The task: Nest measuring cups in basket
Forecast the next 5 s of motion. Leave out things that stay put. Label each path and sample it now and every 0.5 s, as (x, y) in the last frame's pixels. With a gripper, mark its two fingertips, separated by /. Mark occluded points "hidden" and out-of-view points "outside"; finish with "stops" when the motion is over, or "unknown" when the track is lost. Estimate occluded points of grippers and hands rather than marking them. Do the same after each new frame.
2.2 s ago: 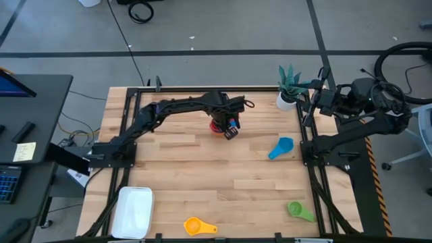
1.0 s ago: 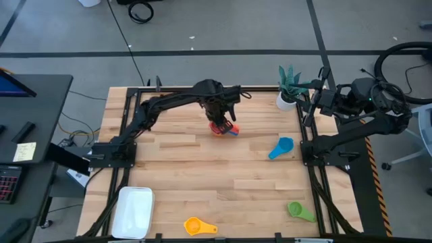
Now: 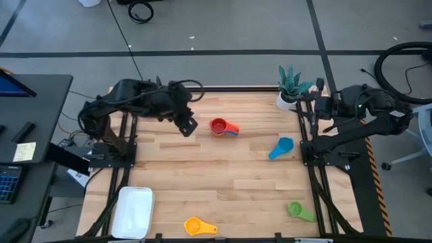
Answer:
robot's left gripper: (190, 111)/(193, 114) (190, 120)/(192, 124) stops
robot's right gripper: (288, 111)/(289, 102) (304, 136)/(303, 129) (296, 149)/(296, 142) (283, 156)/(280, 150) (279, 156)/(274, 150) (277, 158)/(271, 150) (276, 160)/(269, 152) (282, 157)/(276, 150) (281, 157)/(276, 152) (279, 157)/(273, 153) (264, 153)/(262, 146)

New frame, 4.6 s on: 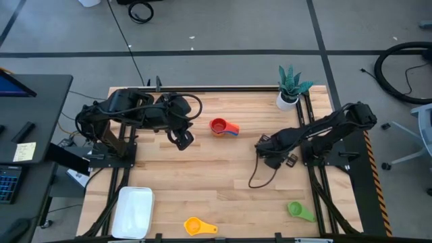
light blue measuring cup: hidden (275, 146) (267, 149) (260, 146) (258, 146) (251, 141) (237, 143) (228, 155) (229, 159) (238, 162) (241, 164)
robot's left gripper: (190, 120)/(193, 124) (190, 119)/(193, 123) (190, 119)/(193, 124) (194, 131)/(193, 136) (227, 145)/(225, 148) (228, 142)/(226, 145) (208, 151)/(205, 154) (208, 163)/(204, 165) (212, 165)/(209, 166) (209, 162)/(207, 164) (204, 162)/(202, 164)
robot's right gripper: (276, 156)/(270, 152) (262, 151)/(261, 145) (257, 141)/(263, 139) (254, 138)/(260, 139) (251, 137)/(257, 137) (243, 133)/(249, 133) (234, 130)/(239, 133) (223, 148)/(229, 150) (223, 150)/(229, 150) (235, 153)/(241, 155) (240, 157)/(246, 159)

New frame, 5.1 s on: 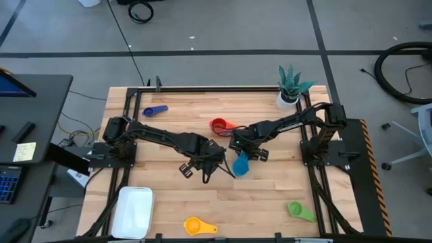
robot's left gripper: (204, 162)/(202, 164) (202, 160)/(201, 161) (201, 153)/(199, 154) (200, 154)/(199, 155) (217, 152)/(216, 154) (235, 155)/(234, 157) (239, 163)/(237, 166) (241, 171)/(236, 174) (245, 170)/(241, 173) (245, 165)/(241, 168) (241, 162)/(237, 164)
robot's right gripper: (239, 156)/(247, 159) (236, 158)/(248, 159) (239, 152)/(246, 152) (249, 130)/(253, 128) (254, 108)/(254, 108) (283, 95)/(283, 95) (290, 94)/(290, 94) stops

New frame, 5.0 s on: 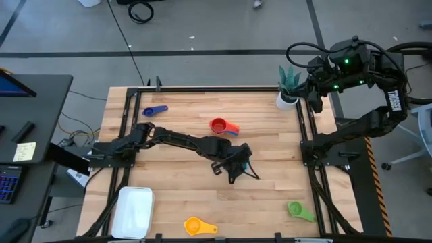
light blue measuring cup: (240, 161) (238, 159) (237, 156) (236, 154) (228, 144) (221, 135) (214, 125) (212, 130) (215, 130) (217, 131) (220, 133)
red measuring cup: (223, 126) (223, 126) (223, 126) (223, 126) (223, 126) (223, 126) (223, 126) (224, 128) (225, 130) (227, 134) (229, 137)
stack of nested measuring cups: (223, 128) (223, 128) (223, 128) (223, 128) (223, 128) (223, 128) (223, 128) (223, 130) (225, 131) (226, 135) (228, 139)
robot's left gripper: (241, 162)/(237, 164) (234, 167)/(231, 169) (233, 168)/(229, 170) (232, 165)/(231, 165) (234, 158)/(233, 159) (231, 137)/(232, 137) (227, 123)/(227, 123) (224, 128)/(224, 128) (226, 129)/(229, 130) (228, 134)/(231, 136) (229, 134)/(232, 135)
robot's right gripper: (290, 95)/(290, 94) (290, 95)/(290, 94) (290, 95)/(290, 94) (290, 95)/(290, 94) (290, 94)/(290, 94) (290, 88)/(290, 88) stops

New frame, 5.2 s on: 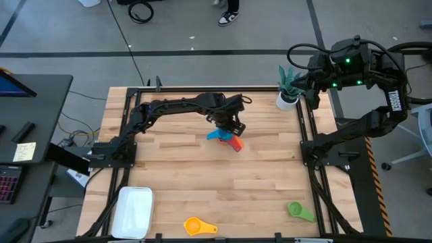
robot's left gripper: (230, 131)/(233, 132) (231, 125)/(234, 127) (234, 128)/(237, 130) (236, 130)/(239, 131) (221, 122)/(224, 125) (197, 125)/(200, 129) (192, 131)/(194, 134) (196, 127)/(198, 130) (196, 128)/(198, 131) (200, 133)/(202, 136) (205, 138)/(207, 141)
robot's right gripper: (290, 85)/(291, 84) (290, 85)/(290, 84) (290, 85)/(290, 84) (290, 85)/(290, 85) (286, 89)/(287, 88) (269, 93)/(270, 93) (250, 103)/(250, 103) (253, 111)/(253, 111) (244, 126)/(244, 126) (239, 131)/(239, 131) (237, 132)/(237, 132)

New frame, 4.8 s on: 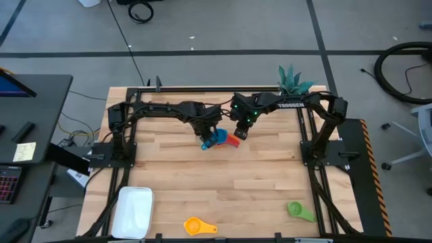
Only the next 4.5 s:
stack of nested measuring cups: (225, 140) (224, 141) (222, 144) (221, 146) (220, 146) (220, 146) (220, 146) hidden (218, 146) (217, 146)
robot's left gripper: (206, 136)/(208, 139) (202, 141)/(204, 144) (211, 148)/(213, 151) (210, 151)/(212, 154) (213, 155)/(214, 158) (208, 155)/(210, 159) (215, 154)/(216, 157) (212, 154)/(213, 157) (192, 164)/(193, 168) (187, 184)/(188, 188)
robot's right gripper: (237, 132)/(237, 132) (236, 138)/(236, 138) (230, 150)/(230, 150) (228, 150)/(228, 150) (228, 153)/(228, 153) (228, 152)/(228, 152) (228, 154)/(228, 154) (229, 153)/(229, 153) (234, 151)/(234, 151) (246, 141)/(246, 141)

